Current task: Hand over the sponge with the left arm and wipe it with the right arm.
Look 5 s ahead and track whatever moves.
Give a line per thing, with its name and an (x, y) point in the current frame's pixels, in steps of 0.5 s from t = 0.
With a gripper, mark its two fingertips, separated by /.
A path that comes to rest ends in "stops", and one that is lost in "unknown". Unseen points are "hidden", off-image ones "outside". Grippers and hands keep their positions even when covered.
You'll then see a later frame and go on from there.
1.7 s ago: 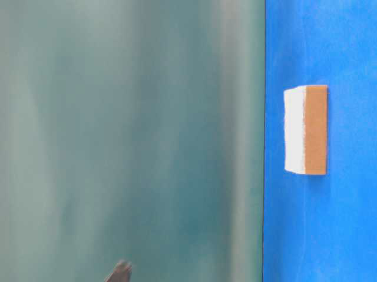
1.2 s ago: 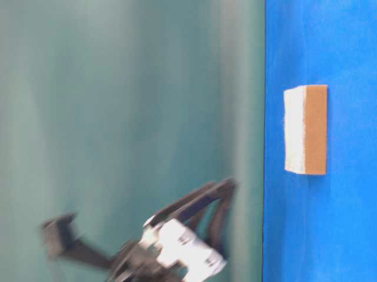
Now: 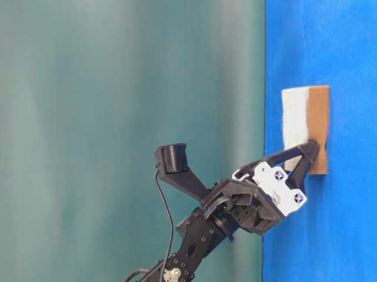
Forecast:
orange and white sponge: (306, 130) (264, 138) (244, 145) (230, 151) (231, 152) (237, 156) (241, 154) (258, 147) (296, 141) (335, 135) (352, 130)
left gripper: (318, 146)/(313, 145) (268, 154)/(264, 153) (246, 163)/(242, 162) (232, 172)/(228, 170) (235, 173)/(231, 172) (237, 175)/(233, 173) (233, 173)/(230, 173) (219, 181)/(216, 183) (193, 210)/(188, 209) (168, 239)/(161, 235) (154, 256)/(145, 250)
right gripper: outside outside outside (115, 45)/(122, 41) (193, 115)/(193, 106) (241, 149)/(236, 140) (249, 148)/(245, 142) (263, 140)/(260, 136) (303, 133)/(298, 130) (342, 127)/(337, 125) (359, 122)/(353, 120)

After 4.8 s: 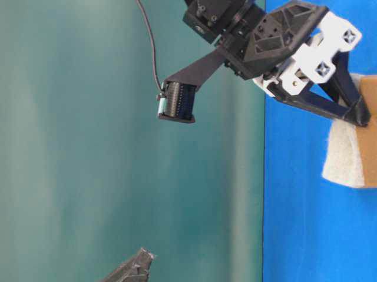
orange and white sponge: (358, 132) (342, 127) (327, 123) (318, 118) (313, 111) (308, 104) (349, 125) (374, 132) (365, 117) (346, 116) (346, 117)
left gripper: (154, 256)/(144, 250) (155, 256)/(145, 250) (156, 257)/(146, 251) (156, 257)/(147, 251) (157, 257)/(147, 251) (157, 257)/(147, 251) (157, 257)/(147, 251) (157, 257)/(147, 251) (158, 258)/(148, 252) (161, 260)/(151, 253) (161, 260)/(151, 253)
right gripper: (366, 123)/(359, 121) (350, 120)/(344, 117) (335, 116)/(329, 114) (325, 111)/(320, 108) (319, 104)/(314, 102) (313, 98)/(308, 96) outside outside (372, 106)/(369, 104) (351, 109)/(346, 106) (355, 110)/(341, 107)

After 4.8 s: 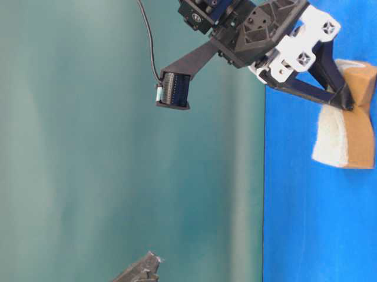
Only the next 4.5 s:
right gripper: (351, 109)/(346, 106) (363, 112)/(333, 107) (288, 103)/(265, 103) (231, 76)/(216, 75) (178, 44)/(173, 41) (126, 13)/(131, 8) outside outside outside outside

